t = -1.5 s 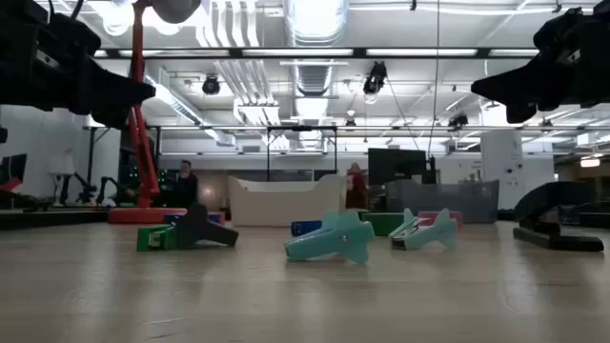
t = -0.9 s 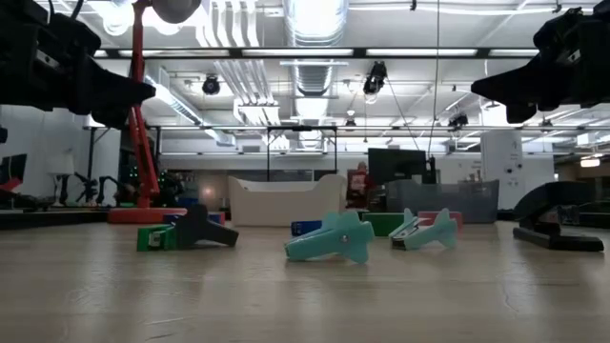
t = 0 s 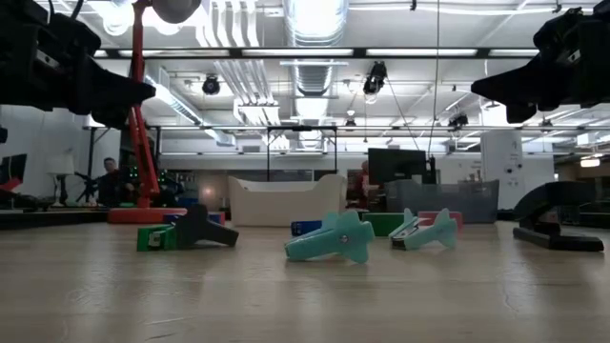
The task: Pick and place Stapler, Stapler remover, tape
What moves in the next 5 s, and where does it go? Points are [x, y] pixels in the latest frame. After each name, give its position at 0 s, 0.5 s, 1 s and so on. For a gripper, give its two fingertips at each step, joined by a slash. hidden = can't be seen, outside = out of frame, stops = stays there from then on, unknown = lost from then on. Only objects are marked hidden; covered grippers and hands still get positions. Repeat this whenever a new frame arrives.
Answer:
red tape roll: [440, 221] [440, 221] [440, 221] [440, 221] [440, 221] [440, 221] [440, 222] [435, 213] [418, 162] [434, 161] [448, 179]
robot's right gripper: [473, 90]/[472, 91] [472, 80]/[472, 82] [457, 83]/[457, 85] [416, 131]/[420, 140] [415, 179]/[425, 181] [422, 210]/[432, 208] [429, 222]/[437, 220] [427, 215]/[429, 215] [402, 154]/[404, 154] [419, 156]/[421, 155] [436, 182]/[438, 181]

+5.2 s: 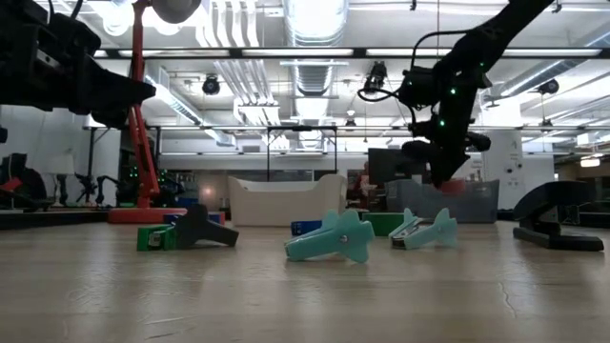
red tape roll: [451, 188] [451, 198] [452, 204] hidden hidden hidden hidden hidden hidden hidden hidden
gray plastic bin: [442, 202] [442, 202] [447, 202] [454, 202] stops
robot's right gripper: [437, 188]/[440, 187] [445, 202]/[447, 201] [441, 211]/[445, 210] [447, 214]/[450, 212] [445, 212]/[454, 208] [437, 184]/[446, 183] [479, 179]/[479, 179] [503, 199]/[503, 199] [503, 194]/[503, 194] [442, 170]/[442, 170] [379, 169]/[381, 171]

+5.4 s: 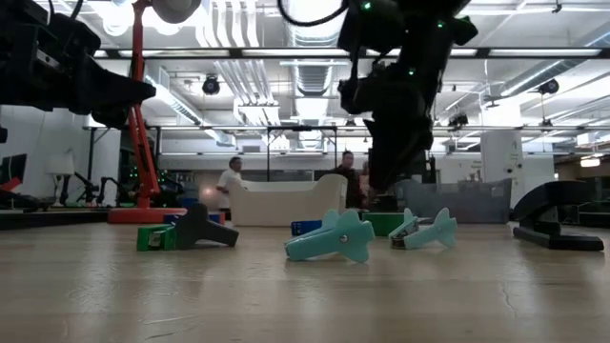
green tape roll: [384, 224] [384, 224] [392, 224] [395, 200] [414, 172] [448, 153] [455, 178] [455, 198] [455, 204] hidden hidden
robot's right gripper: [375, 190]/[381, 192] [377, 216]/[383, 214] [394, 228]/[398, 226] [386, 211]/[386, 211] [401, 161]/[402, 160] [438, 158]/[440, 157] [441, 182]/[444, 181] [445, 203]/[449, 203] [445, 203]/[449, 202] [443, 202]/[451, 198] [425, 167]/[434, 166]

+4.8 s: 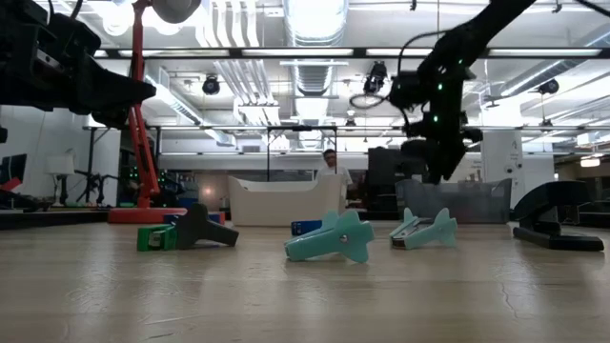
blue tape roll: [193, 226] [193, 226] [193, 226] [193, 226] [193, 226] [193, 226] [214, 225] [235, 224] [266, 210] [297, 195] [326, 173]
robot's right gripper: [437, 185]/[446, 181] [382, 143]/[389, 145] [308, 114]/[314, 118] [256, 140]/[261, 143] [223, 174]/[229, 176] [185, 205]/[193, 202] [199, 230]/[205, 226] [232, 223]/[233, 223] [274, 217]/[274, 216] [297, 197]/[297, 197] [322, 174]/[322, 173]

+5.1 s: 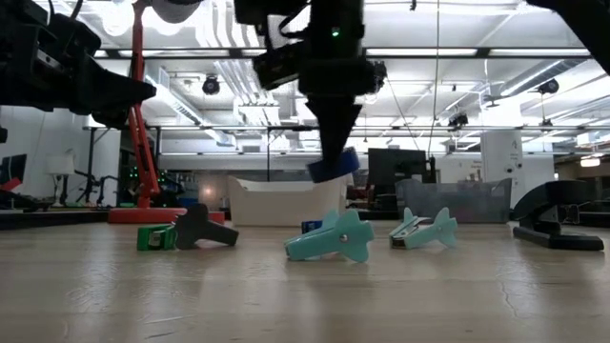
blue tape roll: [334, 166] [380, 129] [425, 128] [439, 153] [436, 186] [436, 203] hidden hidden hidden hidden hidden
robot's right gripper: [333, 167]/[333, 166] [376, 128]/[376, 128] [418, 128]/[419, 128] [428, 153]/[429, 153] [426, 189]/[427, 189] [424, 209]/[427, 208] [422, 183]/[431, 182] [449, 131]/[463, 141] [520, 129]/[546, 145] [530, 174]/[563, 189] [531, 193]/[567, 209]

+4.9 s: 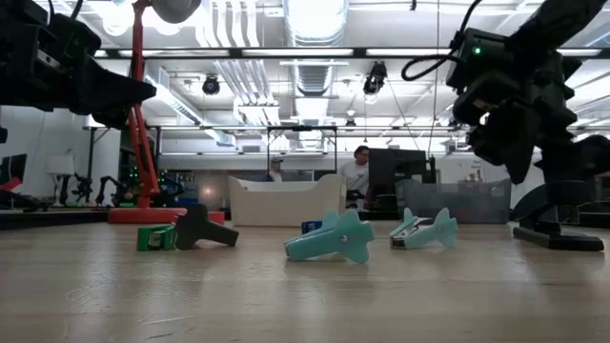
black stapler: [557, 217] [549, 217] [548, 216] [550, 214] [522, 204] [452, 187] [393, 184] [335, 180] [299, 184] [301, 198] hidden
robot's right gripper: [521, 184]/[556, 201] [507, 197]/[542, 215] [492, 200]/[521, 217] [495, 224]/[520, 235] [485, 220]/[497, 226] [382, 155]/[391, 163] [311, 103]/[319, 110] [280, 138]/[287, 139] [284, 181]/[291, 179] [291, 201]/[297, 198] [291, 203]/[298, 200]

